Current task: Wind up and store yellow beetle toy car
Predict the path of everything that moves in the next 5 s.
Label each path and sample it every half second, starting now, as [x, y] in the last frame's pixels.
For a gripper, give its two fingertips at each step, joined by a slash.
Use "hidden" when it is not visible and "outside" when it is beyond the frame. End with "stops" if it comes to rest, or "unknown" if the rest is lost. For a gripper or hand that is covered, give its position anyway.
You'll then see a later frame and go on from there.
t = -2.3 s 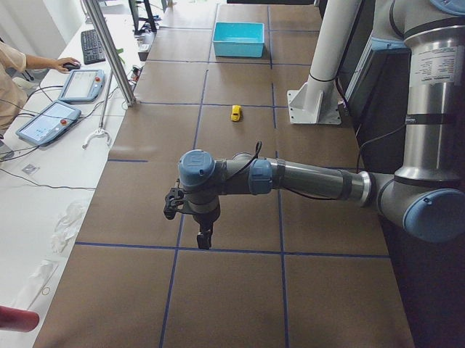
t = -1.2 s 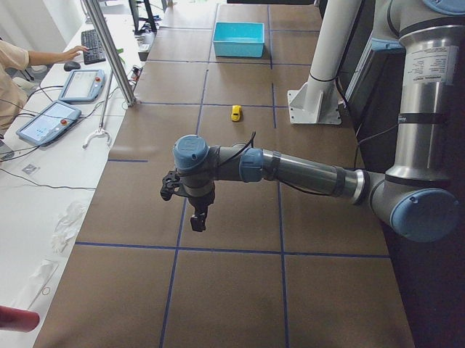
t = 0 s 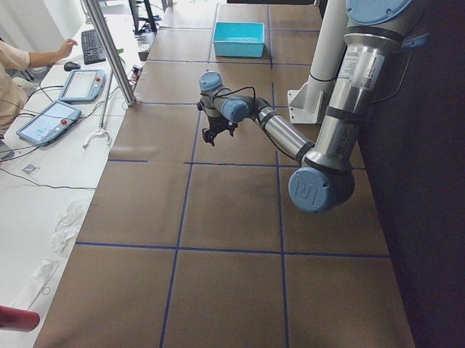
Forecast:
robot's left gripper: [215, 139]/[232, 132] [213, 119]/[231, 119] [218, 110]/[235, 111] [229, 110]/[245, 110] [228, 110]/[244, 111] [229, 109]/[243, 111] [232, 110]/[244, 111] [234, 110]/[242, 111] [234, 107]/[241, 108] [234, 103]/[242, 104] [237, 106]/[245, 107]

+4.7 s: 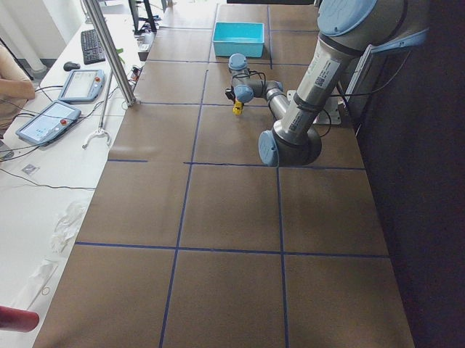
yellow beetle toy car: [238, 107] [240, 111] [242, 115] [244, 119] [245, 122] [246, 123] [246, 125] [246, 127] [245, 128] [248, 119] [256, 96]
robot's left gripper: [235, 103]/[243, 104] [238, 107]/[245, 108] [239, 111]/[247, 112] [241, 115]/[249, 116] [243, 118]/[251, 119] [244, 120]/[251, 121] [243, 121]/[251, 122] [243, 123]/[251, 124] [242, 126]/[251, 127] [237, 126]/[253, 128] [236, 128]/[253, 130]

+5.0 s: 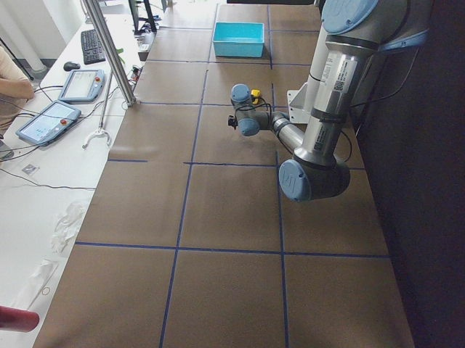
robot's left gripper: [236, 128]/[253, 130] [234, 129]/[251, 130] [234, 130]/[251, 132] [236, 134]/[254, 134] [235, 136]/[253, 135] [230, 146]/[248, 143] [219, 155]/[238, 150] [214, 165]/[232, 156] [211, 179]/[223, 163] [210, 193]/[216, 173] [217, 220]/[219, 196]
robot's right gripper: outside outside outside outside outside [235, 17]/[225, 13] [247, 35]/[233, 33] [263, 54]/[247, 54] [269, 64]/[254, 64] [267, 71]/[251, 71] [266, 77]/[251, 77]

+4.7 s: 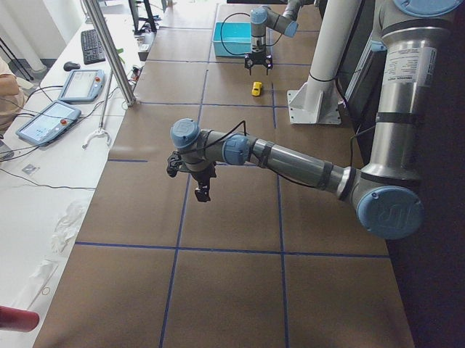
yellow beetle toy car: [256, 88] [256, 88] [256, 88] [256, 88] [256, 88] [256, 86] [252, 76] [245, 58] [234, 28] [232, 31] [230, 35]
robot's left gripper: [209, 199]/[214, 178] [223, 230]/[223, 205] [224, 245]/[224, 220] [223, 248]/[224, 222] [222, 252]/[223, 226] [225, 247]/[224, 221] [226, 248]/[225, 222] [226, 248]/[225, 222] [226, 247]/[225, 221] [224, 243]/[224, 218] [222, 240]/[222, 214]
robot's right gripper: [266, 74]/[251, 74] [266, 78]/[250, 78] [264, 80]/[249, 79] [262, 85]/[247, 84] [262, 90]/[249, 89] [260, 87]/[252, 86] [256, 77]/[248, 76] [242, 46]/[235, 45] [236, 25]/[229, 24] [234, 25]/[227, 25] [231, 35]/[225, 35]

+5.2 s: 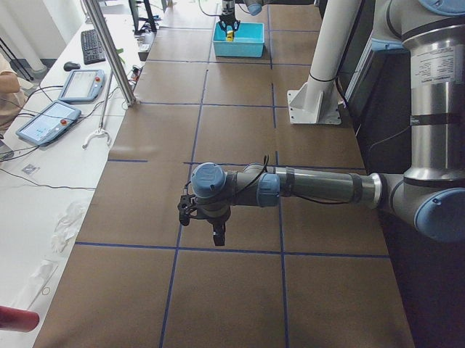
yellow beetle toy car: [230, 36] [236, 38] [240, 40] [243, 40] hidden hidden hidden hidden hidden hidden hidden
robot's left gripper: [223, 241]/[222, 215] [223, 240]/[222, 215] [225, 239]/[223, 213] [224, 237]/[221, 212] [221, 238]/[218, 213] [220, 239]/[217, 214] [219, 238]/[216, 213] [217, 236]/[214, 211] stops
robot's right gripper: [232, 38]/[226, 38] [238, 43]/[232, 44] [244, 42]/[237, 43] [245, 42]/[238, 43] [248, 40]/[235, 42] [246, 30]/[233, 31] [236, 5]/[225, 2] outside outside [230, 1]/outside [229, 1]/outside

